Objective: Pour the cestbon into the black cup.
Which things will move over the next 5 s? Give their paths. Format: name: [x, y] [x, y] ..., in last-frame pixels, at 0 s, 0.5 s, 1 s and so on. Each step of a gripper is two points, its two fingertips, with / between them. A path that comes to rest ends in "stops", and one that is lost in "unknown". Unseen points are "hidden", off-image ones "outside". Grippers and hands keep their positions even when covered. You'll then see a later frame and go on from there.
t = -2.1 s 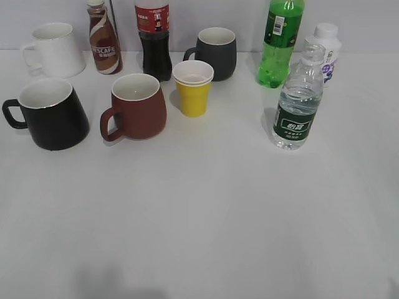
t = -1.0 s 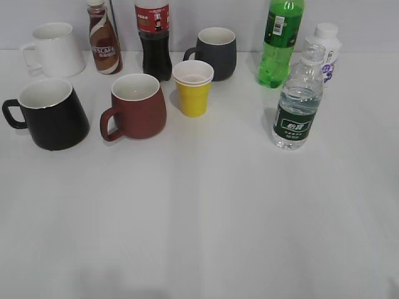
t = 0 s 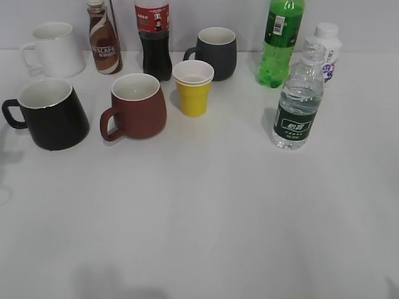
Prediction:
black mug: [51, 115] [51, 115] [51, 115] [52, 111] [55, 106] [63, 105] [72, 106] [78, 106] stops
robot's left gripper: outside outside outside/[15, 139] [0, 108]/[19, 107] [22, 90]/[23, 90] [37, 98]/[41, 98] [28, 107]/[45, 109] [32, 98]/[51, 100] [27, 103]/[43, 105] [42, 94]/[56, 98] [54, 88]/[62, 91]

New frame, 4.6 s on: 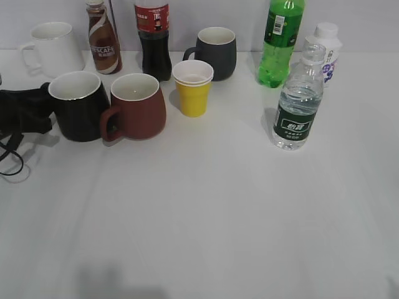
black mug: [78, 106] [79, 105] [55, 93] [29, 61] [25, 59] [25, 59] [25, 59] [25, 59] [25, 60] [40, 69] [81, 95]
clear Cestbon water bottle: [299, 101] [299, 101] [299, 101] [299, 101] [299, 101] [299, 101] [299, 101] [299, 101] [299, 101] [291, 94] [270, 75]
robot's left gripper: [46, 94]/[60, 98] [58, 89]/[60, 89] [33, 74]/[35, 75] outside outside outside outside outside outside outside [42, 52]/[45, 53]
robot's right gripper: outside outside outside outside [328, 99]/[351, 89] [329, 133]/[346, 123] [362, 94]/[383, 88] [341, 103]/[379, 95] [298, 122]/[336, 118] [275, 109]/[309, 108] [250, 98]/[276, 86]

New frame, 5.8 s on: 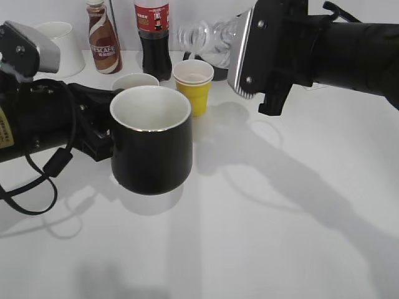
black mug: [150, 140] [162, 157] [171, 165] [170, 160] [160, 133] [65, 73] [39, 76] [49, 108] [52, 117] stops
clear Cestbon water bottle: [234, 44] [232, 48] [231, 52] [230, 49] [229, 34] [280, 38] [299, 41] [298, 42] [297, 41] [302, 53] [300, 71]
robot's left gripper: [132, 101]/[134, 103] [147, 117]/[149, 118] [154, 123]/[156, 125] [153, 123]/[155, 124] [148, 105]/[149, 106] [18, 36]/[21, 36] [7, 68]/[9, 68] [23, 102]/[25, 102] [15, 108]/[29, 109] outside/[11, 113] outside
robot's right gripper: [230, 62]/[237, 24] [234, 63]/[233, 25] [234, 57]/[228, 21] [232, 57]/[228, 19] [208, 73]/[219, 37] [263, 34]/[292, 24] [270, 54]/[298, 44] [270, 52]/[298, 43] [269, 49]/[297, 40] [271, 52]/[299, 45] [283, 98]/[307, 95]

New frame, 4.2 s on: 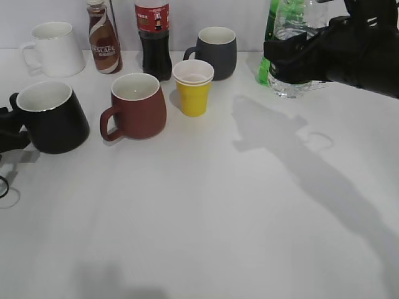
clear Cestbon water bottle: [297, 41] [303, 59] [299, 77] [294, 95] stops
robot's left gripper: [9, 112]/[23, 113] outside/[6, 114] outside outside outside outside stops
robot's right gripper: [269, 49]/[297, 40] [281, 69]/[307, 64] [276, 104]/[299, 100] [267, 102]/[299, 92] [293, 24]/[334, 11] [386, 6]/outside outside outside stops

